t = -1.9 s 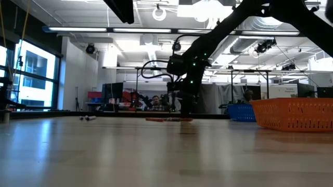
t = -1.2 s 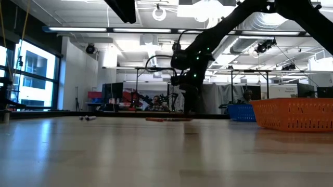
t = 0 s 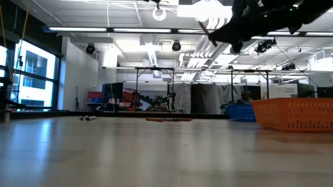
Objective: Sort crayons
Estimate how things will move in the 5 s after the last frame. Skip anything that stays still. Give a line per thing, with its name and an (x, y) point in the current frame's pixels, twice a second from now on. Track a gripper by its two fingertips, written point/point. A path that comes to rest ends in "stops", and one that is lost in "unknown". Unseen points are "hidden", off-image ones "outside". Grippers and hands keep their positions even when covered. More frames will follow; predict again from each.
reddish-brown crayon: (208, 34) (209, 29) (211, 24) (213, 20) (216, 16) (217, 11) (214, 8) (211, 8) (208, 10) (192, 11) (172, 12)
robot's left gripper: outside/(158, 1) (154, 2)/(163, 3) (191, 17)/(198, 19) (197, 21)/(204, 23) (207, 12)/(213, 8) (210, 4)/outside outside outside outside (215, 2)/(215, 1) (185, 14)/(185, 13)
robot's right gripper: (209, 37)/(209, 37) (211, 30)/(211, 30) (211, 31)/(211, 31) (216, 30)/(216, 30) (217, 19)/(217, 19) (216, 14)/(216, 14) (217, 7)/(217, 7) (209, 13)/(209, 13) (207, 12)/(207, 13) (208, 12)/(206, 16) (222, 33)/(220, 41)

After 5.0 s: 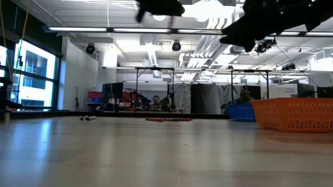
robot's left gripper: (185, 14)/(185, 13) outside outside outside outside outside (109, 20)/(114, 14) (121, 20)/(125, 18) (116, 36)/(120, 36) (115, 43)/(119, 43) (116, 42)/(121, 42)
robot's right gripper: (222, 33)/(220, 41) (225, 41)/(224, 47) (224, 39)/(223, 46) (222, 46)/(221, 52) (220, 52)/(219, 58) (219, 50)/(218, 56) (205, 72)/(207, 74) (186, 105)/(188, 104) (187, 119)/(189, 117) (184, 119)/(185, 118) (186, 119)/(186, 119)

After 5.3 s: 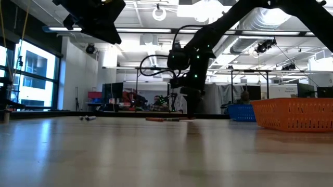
red-orange crayon: (186, 118) (186, 118) (186, 119) (189, 119) (189, 119) (189, 119) (189, 119) (190, 119) (191, 115) (188, 80) (197, 55)
robot's left gripper: (116, 43)/(121, 43) (118, 42)/(122, 42) (118, 42)/(122, 42) (118, 42)/(122, 42) (118, 42)/(122, 42) (120, 41)/(124, 41) (123, 39)/(128, 38) (123, 37)/(127, 36) (124, 36)/(128, 35) (128, 24)/(132, 23) (127, 17)/(132, 16)
robot's right gripper: (190, 117)/(190, 117) (188, 112)/(188, 112) (180, 112)/(180, 112) (183, 120)/(184, 119) (186, 126)/(187, 126) (185, 121)/(186, 121) (186, 121)/(186, 121) (186, 120)/(186, 120) (187, 116)/(187, 116) (184, 79)/(184, 79) (197, 29)/(197, 29)

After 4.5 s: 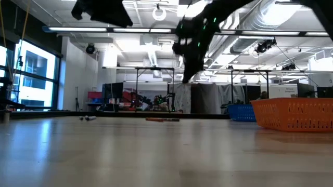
red-orange crayon: (188, 82) (197, 57) (205, 31) (212, 14) (215, 11) (215, 10) (215, 9) (214, 8) (214, 9) (214, 10) (213, 11)
robot's left gripper: (127, 26)/(132, 25) (125, 15)/(130, 15) outside outside outside (204, 3)/outside (206, 7)/outside (208, 4)/outside (209, 1)/outside stops
robot's right gripper: (184, 83)/(184, 83) (197, 31)/(197, 31) (204, 22)/(204, 23) (211, 13)/(211, 13) (213, 9)/(213, 9) (213, 8)/(213, 8) (212, 6)/(212, 6) (212, 6)/(212, 6) (211, 8)/(210, 8) (210, 10)/(210, 10) (210, 10)/(210, 11)

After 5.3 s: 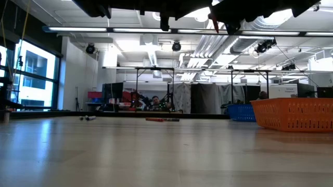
red-orange crayon: (213, 13) (208, 14) (149, 14) hidden hidden hidden hidden hidden hidden hidden hidden
robot's left gripper: (210, 0)/(210, 0) (209, 3)/(209, 3) (153, 9)/(153, 9) outside outside outside outside outside outside (56, 34)/(63, 28) (124, 10)/(129, 9)
robot's right gripper: (211, 12)/(209, 17) (215, 15)/(211, 23) (236, 15)/(231, 23) (230, 30)/(227, 36) (220, 29)/(217, 35) (220, 30)/(217, 35) (220, 30)/(217, 35) (220, 30)/(217, 35) (220, 30)/(217, 35) (211, 38)/(212, 43) (192, 80)/(194, 82)

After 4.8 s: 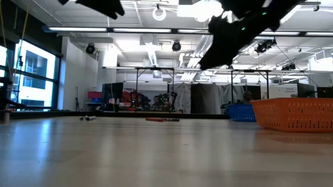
dark crayon: (173, 120) (173, 120) (173, 120) (173, 120) (173, 120) (173, 120) (173, 120) (173, 120) (177, 119) (178, 92) (183, 60)
robot's left gripper: (117, 18)/(123, 15) (119, 21)/(124, 22) (117, 28)/(123, 28) (118, 25)/(124, 26) (118, 23)/(124, 24) (118, 23)/(124, 24) (118, 23)/(124, 24) (118, 23)/(124, 24) (118, 23)/(124, 24) (118, 25)/(123, 26) (106, 37)/(111, 39)
robot's right gripper: (200, 64)/(201, 68) (180, 99)/(183, 99) (180, 111)/(181, 109) (175, 109)/(177, 108) (175, 115)/(177, 114) (176, 118)/(178, 116) (178, 122)/(180, 121) (179, 123)/(179, 123) (183, 120)/(183, 120) (180, 104)/(180, 104) (194, 60)/(194, 60)

